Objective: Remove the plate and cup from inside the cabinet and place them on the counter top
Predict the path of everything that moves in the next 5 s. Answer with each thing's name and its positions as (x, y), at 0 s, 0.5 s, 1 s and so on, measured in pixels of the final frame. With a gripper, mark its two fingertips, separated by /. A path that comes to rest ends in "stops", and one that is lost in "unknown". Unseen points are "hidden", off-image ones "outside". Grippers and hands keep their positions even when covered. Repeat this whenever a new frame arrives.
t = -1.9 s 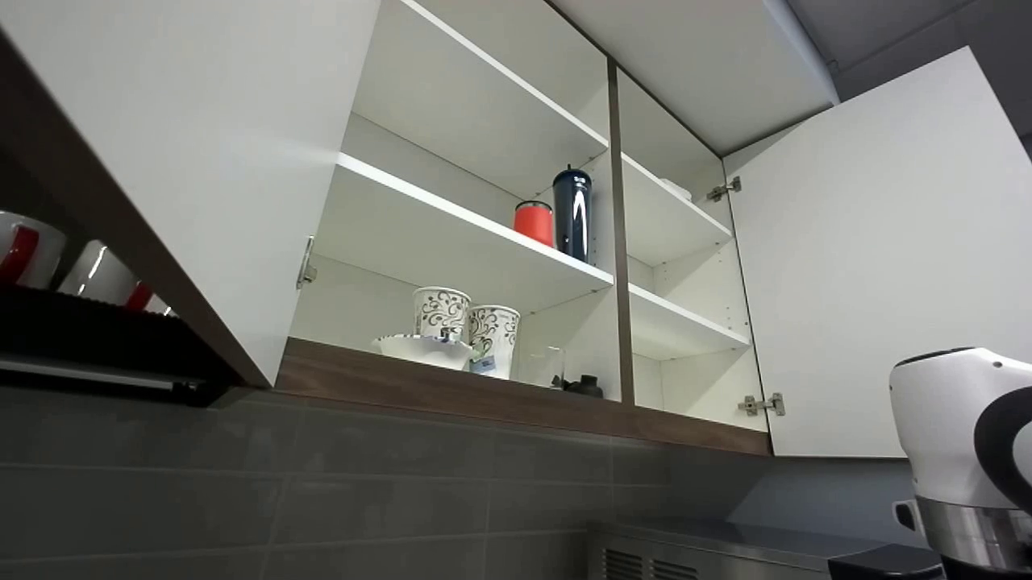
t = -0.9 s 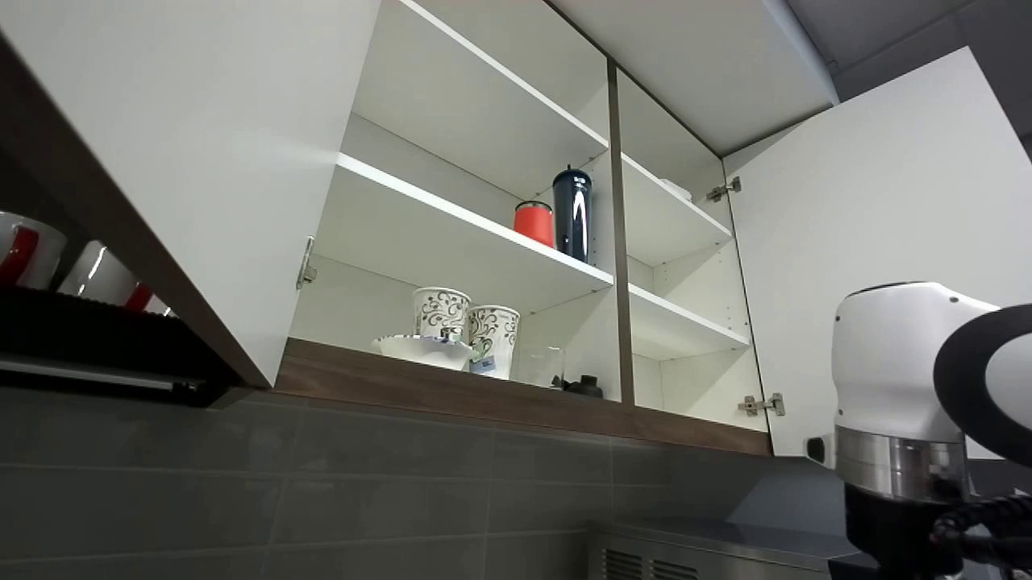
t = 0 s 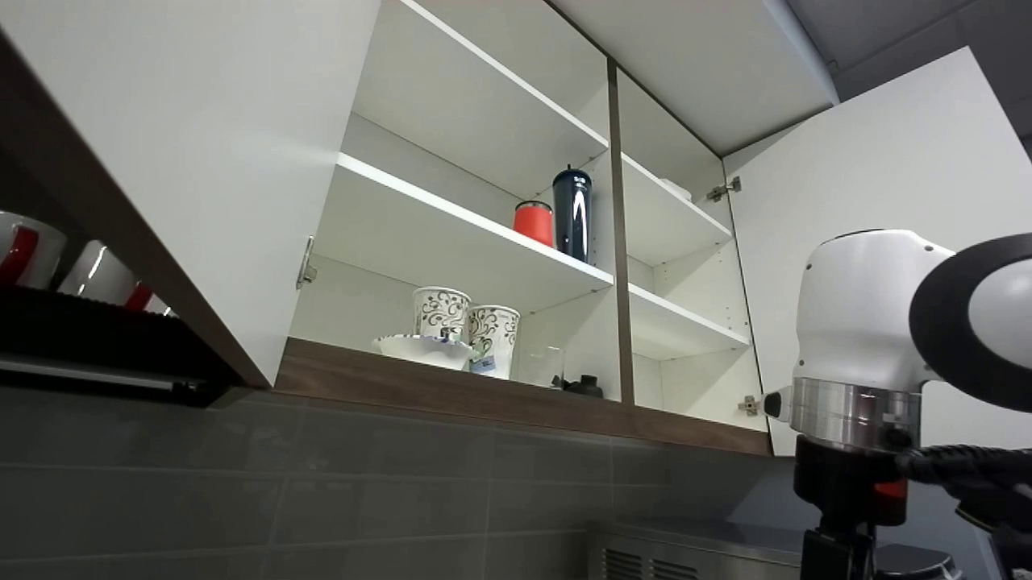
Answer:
gripper: outside (747, 567)/(686, 552) (705, 514)/(633, 484) (665, 453)/(589, 404) (575, 386)/(519, 333) (516, 367)/(478, 317) (489, 358)/(462, 317) (483, 358)/(463, 327) (480, 362)/(463, 337) (474, 363)/(465, 348) (475, 364)/(466, 351)

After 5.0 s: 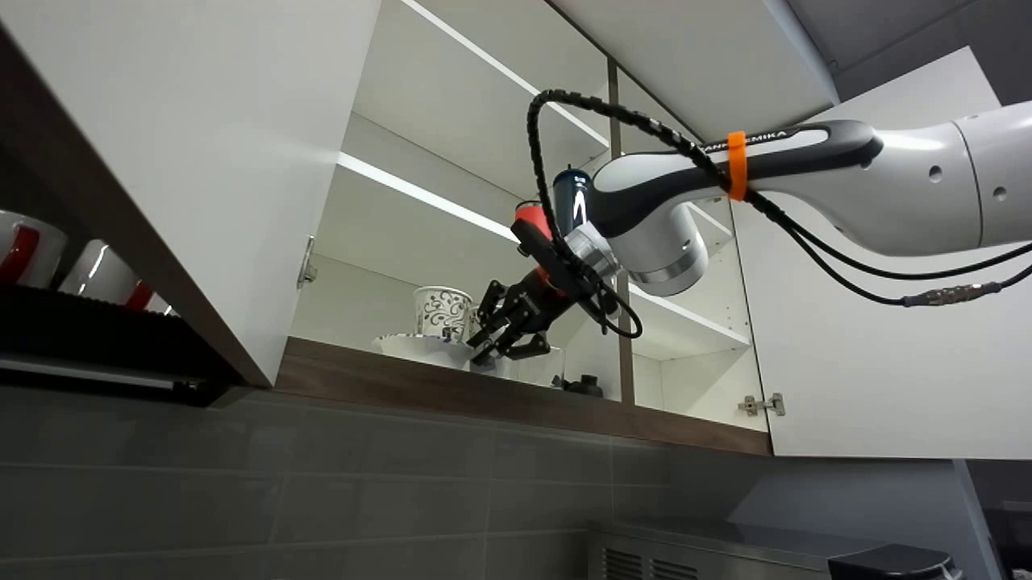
white paper plate with patterned rim: (426, 353) (428, 350) (427, 348) (423, 339) (429, 333) (451, 334) (492, 370) (527, 426) (540, 472) (542, 493) hidden
paper cup with swirl pattern: (440, 324) (443, 322) (445, 321) (442, 312) (446, 302) (470, 296) (513, 325) (543, 377) (552, 421) (553, 494) (553, 562)
gripper: (475, 364)/(466, 351) (471, 366)/(464, 355) (464, 359)/(463, 358) (461, 352)/(460, 351) (467, 339)/(466, 338) (502, 340)/(500, 338) (553, 373)/(551, 371) (597, 440)/(594, 437) (602, 445)/(599, 442) (604, 548)/(602, 546) outside

